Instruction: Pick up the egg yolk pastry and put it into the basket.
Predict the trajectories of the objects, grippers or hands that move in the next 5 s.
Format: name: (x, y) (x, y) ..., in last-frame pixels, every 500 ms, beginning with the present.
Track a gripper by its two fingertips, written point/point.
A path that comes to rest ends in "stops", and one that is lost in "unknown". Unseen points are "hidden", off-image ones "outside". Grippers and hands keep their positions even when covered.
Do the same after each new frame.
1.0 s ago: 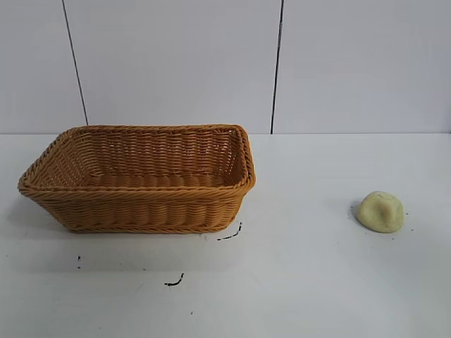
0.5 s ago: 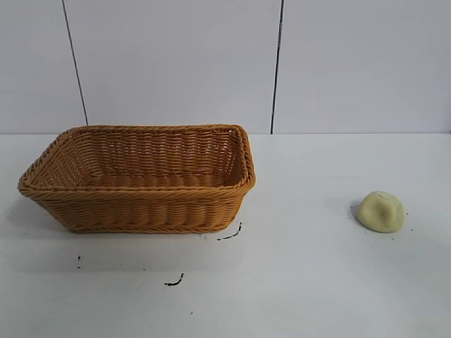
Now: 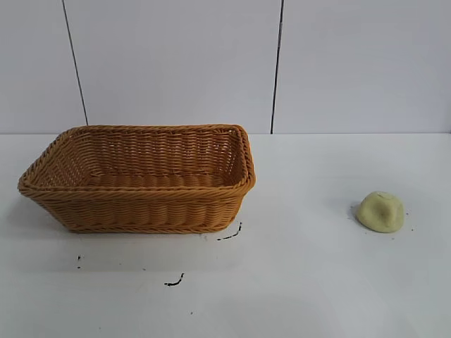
pale yellow egg yolk pastry: (381, 212) (381, 212) (381, 212) (381, 212) (381, 212) (381, 211) (383, 209) (386, 180) (386, 96) (346, 66) (224, 67)
robot's right gripper: outside outside (416, 136)/outside (367, 182)/(404, 181) (360, 209)/(395, 207) (362, 211)/(388, 210) (371, 210)/(379, 210) (372, 195)/(380, 195) (377, 86)/(385, 86) (332, 68)/(340, 67) (207, 66)/(215, 65)

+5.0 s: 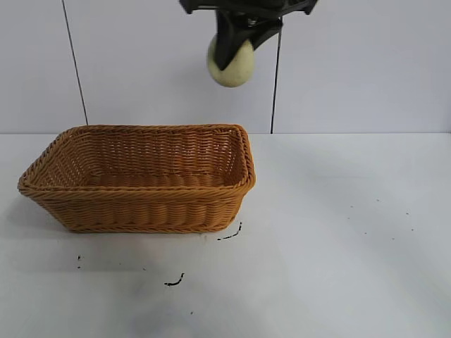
pale yellow egg yolk pastry: (230, 61) (151, 129) (156, 180) stops
robot's right gripper: (217, 64)/(225, 63) (139, 132)/(147, 131) (141, 182)/(158, 176) (144, 132)/(177, 123) (190, 64)/(223, 60) (320, 66)/(352, 65) (358, 65)/(392, 66) (437, 36)/outside outside stops

